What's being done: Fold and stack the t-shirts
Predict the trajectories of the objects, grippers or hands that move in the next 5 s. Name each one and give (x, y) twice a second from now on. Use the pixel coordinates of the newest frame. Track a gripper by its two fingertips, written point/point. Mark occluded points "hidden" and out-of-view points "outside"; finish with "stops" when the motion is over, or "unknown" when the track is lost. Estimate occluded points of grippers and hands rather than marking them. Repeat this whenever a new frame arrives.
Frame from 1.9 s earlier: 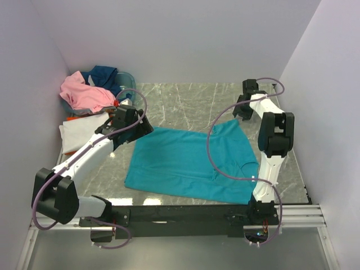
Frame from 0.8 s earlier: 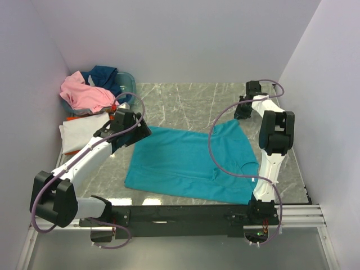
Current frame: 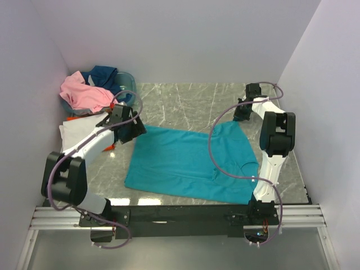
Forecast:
teal t-shirt: (193, 164) (193, 164) (193, 164) (194, 163) (194, 162) (195, 157) (196, 151) (197, 144) (197, 147) (196, 151) (195, 151)
robot's left gripper: (132, 138)/(146, 131) (137, 125)/(143, 123) (139, 128)/(144, 126) (142, 126)/(144, 126) (147, 123)/(147, 123) (150, 115)/(150, 115) (151, 103)/(151, 103) (146, 108)/(146, 108) (143, 115)/(143, 115) (140, 127)/(140, 127) (135, 141)/(140, 138)
robot's right gripper: (234, 120)/(234, 120) (233, 122)/(233, 122) (233, 123)/(233, 123) (233, 123)/(233, 123) (234, 122)/(234, 122) (237, 103)/(237, 103) (237, 96)/(237, 96) (240, 108)/(240, 108) (243, 126)/(243, 126) (243, 142)/(243, 142) (242, 161)/(242, 161)

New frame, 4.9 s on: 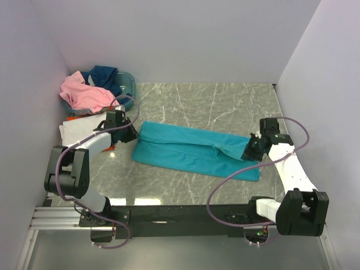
teal t-shirt: (195, 151) (195, 151) (195, 152) (196, 152) (202, 146) (202, 146) (201, 145) (199, 145) (198, 144) (200, 142) (202, 142)
robot's left gripper: (136, 137)/(140, 136) (134, 142)/(142, 137) (153, 127)/(162, 124) (157, 137)/(165, 133) (148, 153)/(158, 149) (155, 144)/(164, 141) (159, 148)/(167, 146) (163, 154)/(172, 152) (170, 166)/(179, 164) (171, 163)/(180, 162) (172, 171)/(181, 170)
robot's right gripper: (242, 158)/(242, 158) (238, 162)/(246, 166) (234, 153)/(241, 157) (234, 150)/(241, 154) (235, 123)/(241, 126) (228, 120)/(232, 122) (218, 134)/(220, 135) (217, 133)/(219, 133) (213, 123)/(216, 124) (212, 118)/(218, 120) (217, 122)/(223, 124)

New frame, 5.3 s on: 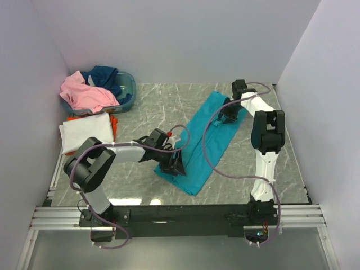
robot's left gripper: (177, 175)/(185, 174) (186, 177)/(195, 177) (189, 179)/(198, 178) (188, 160)/(198, 162) (166, 167)/(177, 169) (161, 173)/(172, 174) (160, 176)/(170, 177) (163, 178)/(170, 179) (167, 182)/(171, 182) (170, 182)/(170, 182) (173, 170)/(173, 170)
robot's right gripper: (218, 120)/(223, 123) (215, 113)/(220, 116) (209, 113)/(214, 115) (212, 101)/(218, 103) (217, 154)/(224, 157) (213, 185)/(219, 187) (206, 192)/(213, 194) (209, 194)/(211, 194) (209, 194)/(210, 194) (210, 194)/(210, 194) (210, 181)/(210, 181)

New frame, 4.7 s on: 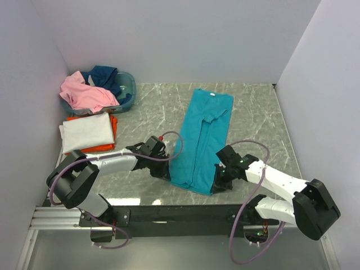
teal t-shirt: (201, 141) (203, 134) (204, 127) (203, 121) (203, 120) (203, 120) (203, 120) (203, 120) (202, 123) (198, 129) (197, 130)
robot's left gripper: (170, 179)/(170, 179) (175, 164)/(175, 164) (179, 142)/(179, 142) (186, 119)/(186, 119) (189, 114)/(189, 114) (180, 112)/(190, 109) (173, 125)/(183, 123) (188, 134)/(197, 133) (189, 143)/(198, 143) (187, 153)/(197, 154) (181, 146)/(192, 146)
robot's right gripper: (211, 192)/(211, 192) (210, 177)/(210, 177) (216, 155)/(216, 155) (221, 136)/(221, 136) (222, 128)/(222, 128) (217, 122)/(225, 125) (208, 116)/(216, 119) (200, 128)/(208, 130) (200, 122)/(208, 125) (205, 113)/(212, 116) (216, 123)/(224, 126)

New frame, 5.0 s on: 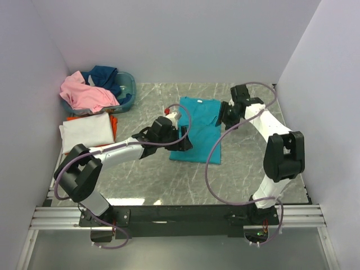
robot's left gripper: (180, 145)/(192, 146) (169, 152)/(180, 151) (167, 154)/(176, 153) (167, 155)/(175, 154) (167, 158)/(173, 157) (173, 157)/(174, 157) (174, 157)/(174, 157) (171, 158)/(171, 158) (170, 156)/(170, 156) (166, 157)/(166, 157) (167, 148)/(167, 148)
robot's right gripper: (216, 126)/(225, 129) (218, 154)/(226, 157) (216, 161)/(221, 163) (217, 163)/(219, 163) (218, 163)/(218, 163) (218, 163)/(218, 163) (219, 163)/(219, 163) (220, 164)/(220, 164) (222, 160)/(222, 160) (223, 160)/(223, 160) (225, 151)/(225, 151)

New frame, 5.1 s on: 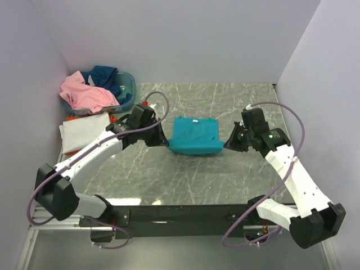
teal t-shirt: (196, 136) (196, 136) (197, 134) (196, 127) (197, 121) (197, 117) stops
robot's left gripper: (168, 144)/(168, 144) (169, 136)/(169, 136) (172, 126)/(172, 126) (174, 118)/(174, 118) (176, 114)/(176, 114) (174, 104)/(181, 96) (168, 108)/(178, 102) (167, 124)/(177, 119) (167, 128)/(177, 124) (171, 124)/(178, 121) (175, 122)/(180, 120)
robot's right gripper: (225, 146)/(225, 146) (225, 131)/(225, 131) (223, 120)/(223, 120) (220, 111)/(220, 111) (220, 111)/(220, 111) (214, 98)/(223, 103) (211, 95)/(222, 101) (213, 115)/(223, 121) (214, 123)/(223, 127) (214, 126)/(221, 131) (213, 128)/(217, 130)

